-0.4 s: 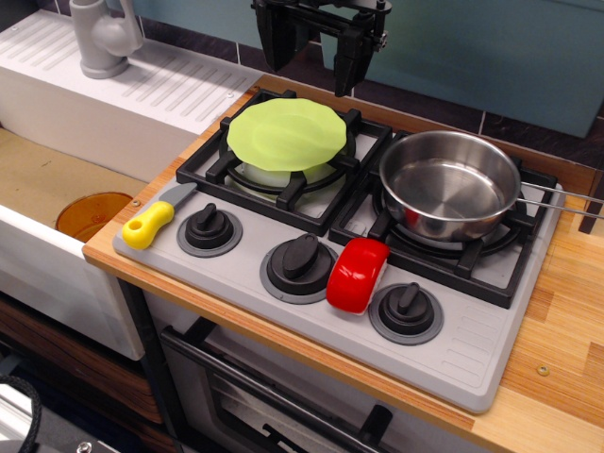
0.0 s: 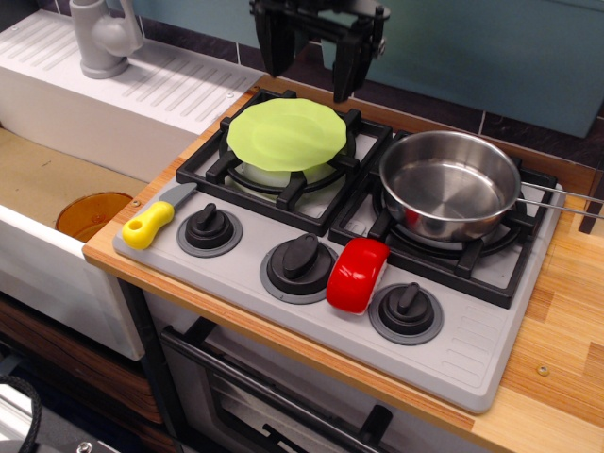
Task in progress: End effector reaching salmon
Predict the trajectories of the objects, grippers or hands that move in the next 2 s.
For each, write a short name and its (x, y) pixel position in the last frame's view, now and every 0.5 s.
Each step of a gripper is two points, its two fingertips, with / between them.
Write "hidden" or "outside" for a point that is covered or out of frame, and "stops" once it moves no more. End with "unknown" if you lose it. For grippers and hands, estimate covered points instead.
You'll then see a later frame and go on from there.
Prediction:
black robot gripper: (275, 76)/(340, 102) (308, 128)/(392, 155) (302, 199)/(385, 233) (307, 227)/(389, 261) (313, 254)/(394, 287)

